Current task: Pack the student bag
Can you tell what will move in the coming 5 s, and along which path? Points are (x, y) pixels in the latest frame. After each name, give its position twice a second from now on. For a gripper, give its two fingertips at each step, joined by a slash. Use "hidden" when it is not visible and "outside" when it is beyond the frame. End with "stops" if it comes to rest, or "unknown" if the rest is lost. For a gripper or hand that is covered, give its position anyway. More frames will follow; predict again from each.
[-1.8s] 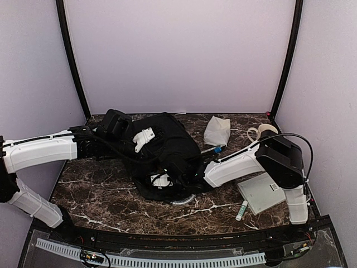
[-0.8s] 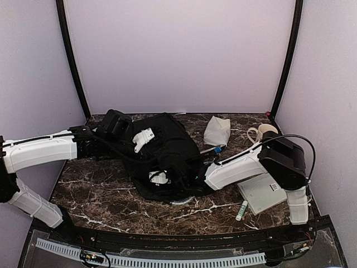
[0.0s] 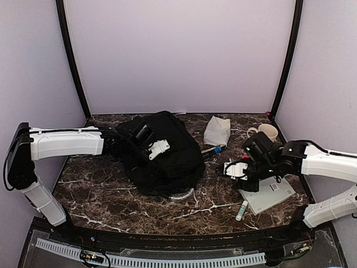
pale grey wrapped notebook: (266, 192) (266, 192) (266, 192) (266, 192) (265, 192) (261, 192) (258, 192) (257, 193) (255, 192) (247, 190) (244, 190)
white and green glue stick: (242, 210) (242, 210) (242, 210) (242, 210) (241, 211) (238, 213) (233, 214) (226, 212) (221, 210) (219, 209) (218, 208)
left gripper: (156, 174)/(166, 169) (193, 176)/(200, 169) (227, 186)/(235, 180) (241, 190)/(250, 184) (239, 192)/(248, 186) (234, 193)/(244, 187) (229, 190)/(239, 183) (232, 181)/(244, 176) (233, 188)/(243, 184) (229, 189)/(237, 186) (229, 187)/(236, 184)
right gripper: (239, 190)/(249, 192) (268, 174)/(280, 180) (279, 186)/(289, 192) (284, 191)/(293, 196) (281, 187)/(291, 192) (273, 182)/(283, 187) (266, 179)/(277, 184) (281, 185)/(290, 191) (275, 186)/(285, 192) (261, 173)/(270, 179) (255, 167)/(263, 171)

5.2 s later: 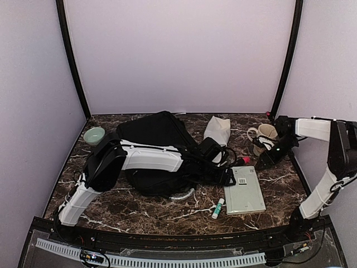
pale grey wrapped notebook: (244, 190) (244, 189) (244, 186) (244, 182) (243, 182) (243, 182) (243, 182) (243, 181) (242, 177) (228, 162) (208, 147)
left gripper: (229, 186)/(236, 183) (229, 184)/(236, 180) (229, 183)/(234, 179) (228, 182)/(233, 177) (226, 179)/(231, 174) (226, 179)/(231, 174) (226, 179)/(232, 175) (226, 177)/(231, 173) (225, 172)/(229, 168) (215, 154)/(217, 151) (194, 138)/(196, 135)
right gripper: (255, 167)/(262, 170) (252, 173)/(257, 175) (249, 171)/(253, 173) (244, 165)/(249, 168) (244, 168)/(249, 170) (246, 170)/(251, 172) (245, 170)/(250, 173) (247, 170)/(252, 172) (251, 161)/(256, 165) (255, 136)/(259, 143) (246, 136)/(248, 144)

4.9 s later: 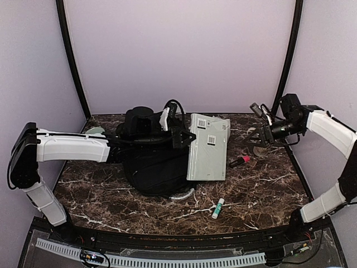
pale grey wrapped notebook: (208, 147) (208, 143) (209, 139) (211, 138) (215, 137) (226, 139) (230, 140) (232, 140) (231, 142) (219, 150) (198, 164)
left gripper: (195, 138)/(196, 136) (191, 134)/(193, 131) (189, 130)/(191, 127) (186, 132)/(189, 128) (179, 140)/(185, 131) (170, 169)/(179, 160) (170, 183)/(180, 175) (172, 184)/(181, 177) (168, 160)/(174, 156) (163, 135)/(165, 133) (160, 136)/(163, 134)
right gripper: (249, 135)/(250, 143) (230, 141)/(232, 147) (224, 142)/(226, 146) (225, 138)/(227, 140) (228, 133)/(230, 135) (237, 137)/(239, 138) (241, 138)/(242, 140) (242, 138)/(244, 140) (241, 139)/(243, 141) (229, 144)/(231, 146) (207, 155)/(209, 157)

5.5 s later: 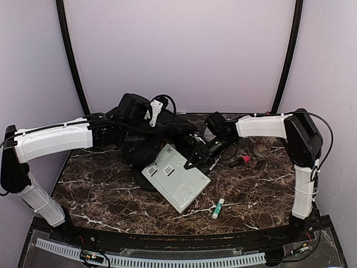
black backpack: (161, 149) (158, 151) (157, 154) (163, 160) (164, 160) (163, 160) (162, 160) (162, 159) (161, 159) (161, 158) (158, 157)
pale grey wrapped notebook: (176, 178) (169, 172) (162, 169) (162, 179) (167, 180) (166, 182) (165, 183) (164, 177) (164, 168) (165, 159) (162, 155)
left gripper: (158, 136)/(160, 134) (157, 139)/(159, 137) (159, 143)/(161, 141) (169, 150)/(171, 148) (166, 150)/(168, 148) (163, 151)/(165, 149) (162, 151)/(164, 149) (161, 151)/(164, 148) (160, 149)/(163, 147) (160, 148)/(162, 145) (153, 146)/(156, 143)
right gripper: (184, 166)/(186, 168) (177, 160)/(179, 162) (170, 157)/(173, 159) (170, 164)/(172, 167) (176, 170)/(180, 174) (184, 190)/(192, 194) (181, 203)/(189, 207) (171, 200)/(179, 202) (164, 187)/(171, 186) (157, 174)/(163, 171) (153, 178)/(159, 175)

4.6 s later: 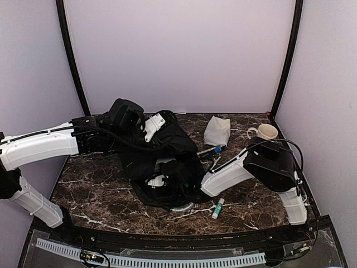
pale grey wrapped notebook: (165, 157) (162, 154) (158, 149) hidden hidden hidden hidden hidden hidden hidden hidden
white fabric pouch: (217, 132) (217, 132) (217, 132) (217, 132) (217, 132) (217, 132) (217, 129) (223, 118) (221, 153) (224, 175) (229, 172)
left gripper: (160, 147)/(162, 145) (152, 145)/(154, 143) (148, 148)/(151, 145) (149, 152)/(151, 150) (150, 156)/(152, 154) (150, 160)/(153, 158) stops
right gripper: (156, 172)/(162, 169) (152, 179)/(158, 176) (167, 187)/(173, 188) (185, 170)/(190, 174) (202, 150)/(205, 155) (219, 129)/(220, 136) (223, 125)/(223, 127) (216, 109)/(217, 111) (221, 137)/(223, 139) (224, 170)/(230, 172) (222, 172)/(234, 173)

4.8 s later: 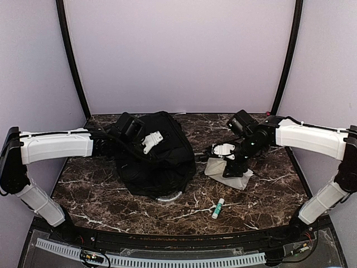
white fabric pouch: (228, 173) (231, 169) (230, 170) (227, 168) (201, 176) (170, 162) (166, 150) hidden hidden hidden hidden
left gripper: (151, 161)/(153, 159) (151, 161)/(153, 159) (151, 161)/(153, 159) (150, 159)/(152, 157) (149, 145)/(151, 143) (151, 131)/(154, 129) (153, 126)/(155, 124) (153, 127)/(156, 124) (154, 130)/(157, 128) (154, 139)/(156, 137) (148, 157)/(151, 155)
right gripper: (223, 175)/(234, 177) (221, 165)/(234, 163) (224, 167)/(230, 167) (224, 163)/(227, 164) (199, 168)/(202, 170) (168, 163)/(171, 162) (159, 153)/(162, 151) (160, 146)/(165, 143) (159, 152)/(166, 149) (163, 178)/(170, 175) (192, 210)/(205, 209)

